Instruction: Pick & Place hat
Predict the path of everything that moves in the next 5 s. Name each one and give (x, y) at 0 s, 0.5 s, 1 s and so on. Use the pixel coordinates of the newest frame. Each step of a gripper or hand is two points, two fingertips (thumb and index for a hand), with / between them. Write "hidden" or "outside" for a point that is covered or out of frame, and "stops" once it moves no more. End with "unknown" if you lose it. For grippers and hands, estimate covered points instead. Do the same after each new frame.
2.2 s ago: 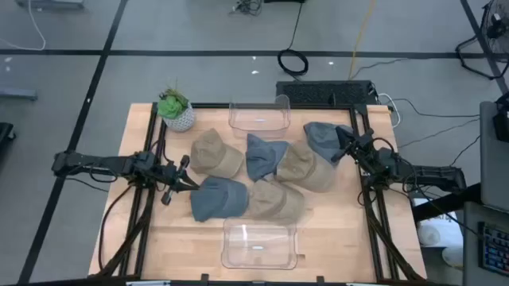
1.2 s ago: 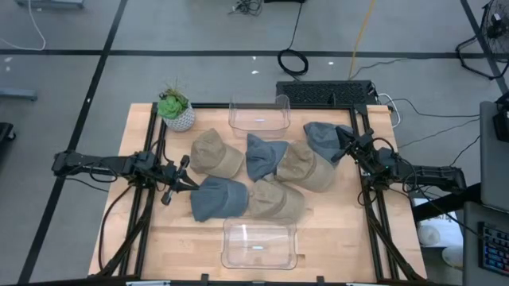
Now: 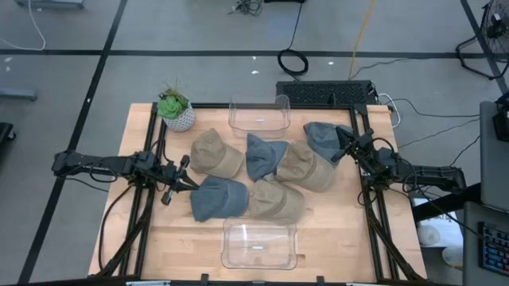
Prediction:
robot's right gripper: (335, 129)/(335, 129) (335, 129)/(335, 129) (335, 129)/(335, 129) (331, 132)/(331, 132) (332, 132)/(332, 132) (315, 159)/(314, 150) (318, 183)/(324, 182) (325, 177)/(335, 178) (312, 177)/(319, 180) (311, 176)/(317, 178) (308, 171)/(309, 171)

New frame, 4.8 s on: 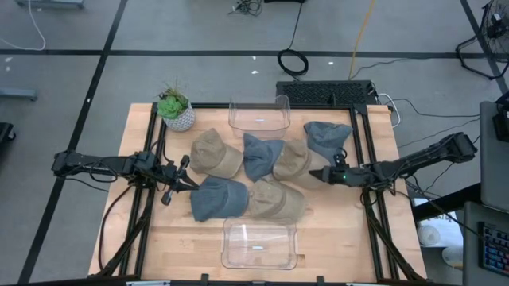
tan baseball cap: (302, 164) (298, 151) (298, 129) (292, 97) (260, 104) (254, 108) (258, 109) (262, 110) stops
robot's right gripper: (309, 172)/(311, 173) (310, 161)/(310, 161) (309, 147)/(309, 147) (297, 112)/(297, 112) (267, 111)/(267, 111) (261, 113)/(261, 113) (264, 114)/(264, 114) (266, 115)/(266, 114) (262, 117)/(268, 112) (272, 112)/(279, 104) (275, 96)/(282, 87)

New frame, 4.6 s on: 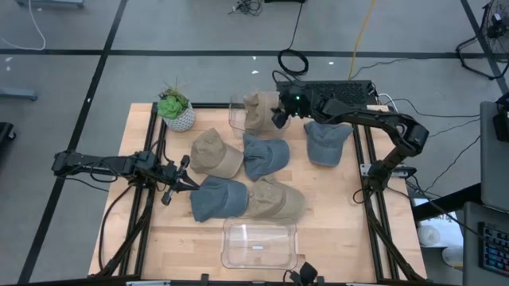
robot's right gripper: (271, 108)/(279, 99) (275, 98)/(280, 91) (271, 101)/(271, 101) (273, 115)/(273, 115) (275, 114)/(275, 114) (282, 123)/(282, 123) (274, 118)/(274, 118) (276, 122)/(276, 122) (276, 118)/(276, 118) (282, 178)/(282, 176) (283, 210)/(281, 193)

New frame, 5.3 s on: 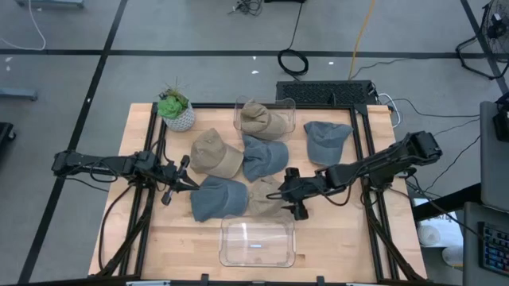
tan baseball cap: (276, 201) (276, 201) (276, 201) (275, 200) (275, 199) (275, 199) (275, 199) (275, 198) (274, 194) (273, 183) (270, 159)
robot's right gripper: (281, 207)/(279, 191) (279, 207)/(276, 191) (278, 205)/(276, 193) (277, 199)/(277, 199) (277, 199)/(277, 199) (277, 199)/(277, 199) (277, 201)/(277, 201) (278, 200)/(278, 200) (279, 196)/(279, 196) (280, 182)/(280, 182) (276, 153)/(276, 153)

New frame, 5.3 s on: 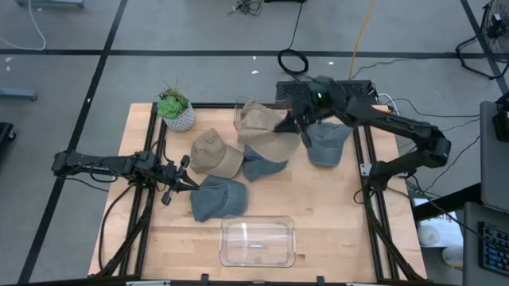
tan baseball cap: (268, 136) (267, 129) (265, 122) (264, 117) (263, 115) (266, 115) (268, 117) (267, 123) stops
human hand: outside outside outside (293, 268)/(304, 261) (286, 268)/(301, 258) (292, 264)/(304, 258) (293, 272)/(305, 268) (289, 281)/(301, 276) outside outside outside
robot's right gripper: (273, 129)/(273, 129) (268, 104)/(268, 104) (266, 101)/(266, 101) (265, 112)/(265, 112) (262, 105)/(262, 105) (269, 104)/(269, 104) (268, 116)/(268, 116) (266, 123)/(266, 123) (265, 121)/(266, 115) (271, 102)/(271, 102) (268, 106)/(268, 106)

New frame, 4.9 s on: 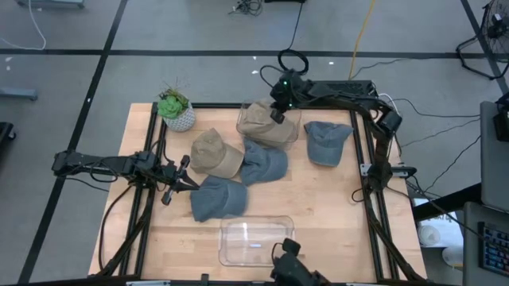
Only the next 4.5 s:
robot's right gripper: (270, 106)/(270, 106) (264, 110)/(264, 110) (269, 116)/(269, 116) (265, 124)/(265, 124) (274, 125)/(274, 125) (276, 130)/(276, 130) (278, 132)/(278, 132) (274, 127)/(274, 127) (286, 156)/(286, 156) (288, 149)/(288, 149)

